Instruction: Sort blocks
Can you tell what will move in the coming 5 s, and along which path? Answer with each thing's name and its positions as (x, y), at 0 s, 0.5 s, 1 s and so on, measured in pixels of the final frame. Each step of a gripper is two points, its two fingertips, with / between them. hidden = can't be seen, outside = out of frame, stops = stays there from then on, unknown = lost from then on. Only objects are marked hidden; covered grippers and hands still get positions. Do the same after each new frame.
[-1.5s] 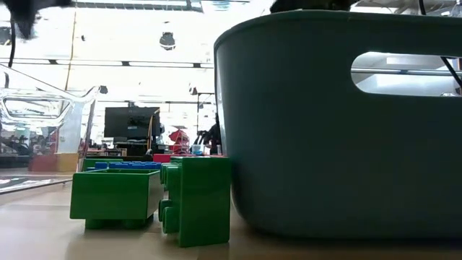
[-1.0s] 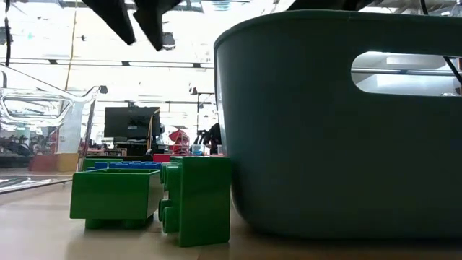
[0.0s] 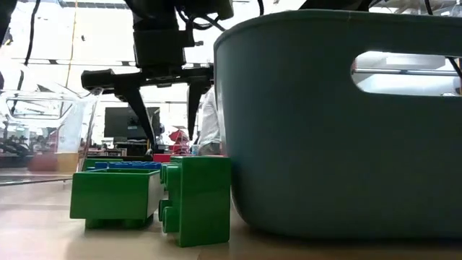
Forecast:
robot's left gripper: (191, 142)/(157, 148) (191, 134)/(155, 140) (216, 112)/(188, 118) (217, 131)/(201, 132) (195, 140)/(186, 137) (191, 165)/(177, 169) (196, 152)/(184, 159) (189, 129)/(186, 127) (184, 141)/(155, 140) (195, 149)/(166, 148) (192, 159)/(163, 158)

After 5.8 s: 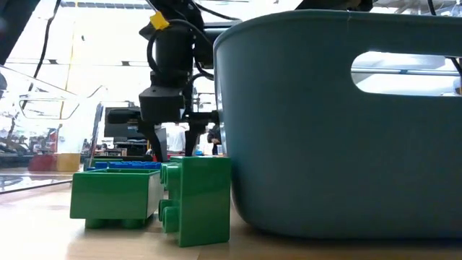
blue block: (111, 173) (111, 173) (111, 173) (111, 173) (111, 173) (111, 173) (111, 173) (117, 173) (133, 172) (148, 170) (158, 169)
robot's left gripper: (184, 174)/(166, 174) (203, 95)/(186, 100) outside (297, 29)/(293, 7) (314, 110)/(316, 97) (299, 142)/(298, 135) (266, 79)/(252, 69) (136, 77)/(110, 70) (147, 125)/(106, 118) (158, 153)/(120, 164) (187, 134)/(170, 151)
robot's right gripper: (290, 23)/(289, 42) (310, 3)/(306, 26) outside/(318, 20) outside/(329, 8) outside/(332, 6) outside/(333, 8) outside/(340, 1) outside/(343, 1) outside/(337, 7) stops

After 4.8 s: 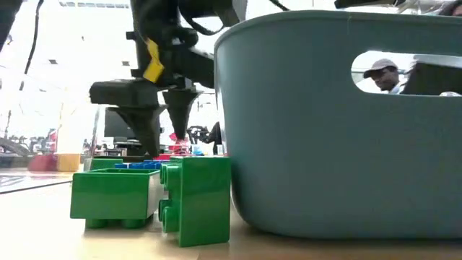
blue block: (157, 170) (160, 169) (159, 169) (158, 167) (170, 166) (170, 166) (170, 166) (170, 166) (170, 166) (184, 140) (208, 44)
robot's left gripper: (180, 139)/(155, 156) (178, 130)/(166, 136) (178, 146)/(166, 145) (183, 146)/(170, 159) (179, 113)/(161, 118) (184, 141)/(150, 143) (183, 160)/(153, 161) (181, 166)/(157, 167) (177, 167)/(163, 168) (194, 139)/(179, 142) (224, 42)/(207, 55)

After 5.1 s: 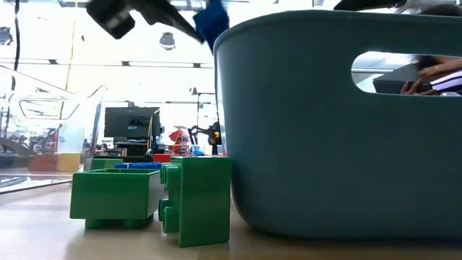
blue block: (212, 25) (258, 7) hidden hidden hidden hidden hidden hidden hidden hidden hidden
blue block: (139, 176) (139, 176) (139, 176) (139, 176) (139, 176) (139, 176) (139, 176) (139, 176) (139, 176) (146, 173) (154, 171)
robot's left gripper: (227, 23)/(208, 39) outside/(249, 13) (309, 32)/(284, 46) (300, 95)/(271, 104) (299, 98)/(261, 109) (277, 66)/(237, 71) (140, 49)/(102, 39) (159, 103)/(133, 98) (164, 138)/(140, 137) (162, 167)/(141, 171) (187, 163)/(175, 170)
robot's right gripper: outside/(335, 13) (325, 4)/(332, 17) outside/(344, 7) outside/(345, 9) outside/(345, 9) outside/(345, 13) stops

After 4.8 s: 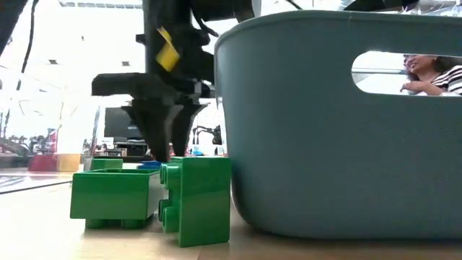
blue block: (154, 171) hidden hidden hidden hidden hidden hidden hidden (200, 139) hidden hidden
robot's left gripper: (179, 164)/(164, 172) (193, 160)/(186, 165) (195, 135)/(185, 137) (189, 144)/(172, 143) (197, 156)/(168, 154) (206, 153)/(181, 155) (211, 166)/(187, 167) (203, 171)/(191, 171) (213, 105)/(199, 109) outside (310, 93)/(300, 87)

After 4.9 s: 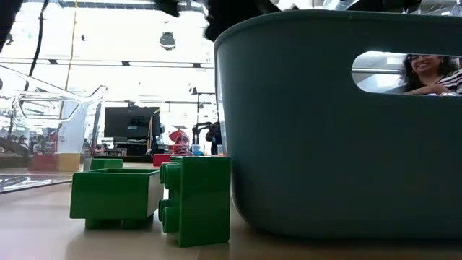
robot's left gripper: (313, 71)/(299, 65) (290, 153)/(281, 152) (297, 130)/(273, 121) (194, 91)/(172, 90) (160, 54)/(149, 49) (156, 56)/(152, 52) (156, 55)/(151, 51) (155, 55)/(150, 52) (152, 59)/(146, 57) (153, 58)/(148, 54) (153, 58)/(149, 54)
robot's right gripper: outside/(344, 16) outside/(344, 16) outside/(344, 16) (340, 12)/(346, 28) (326, 72)/(326, 85) (372, 134)/(358, 131) (376, 175)/(343, 161) (368, 183)/(347, 173) (372, 170)/(358, 165) (383, 58)/(377, 61) (428, 29)/(417, 37)

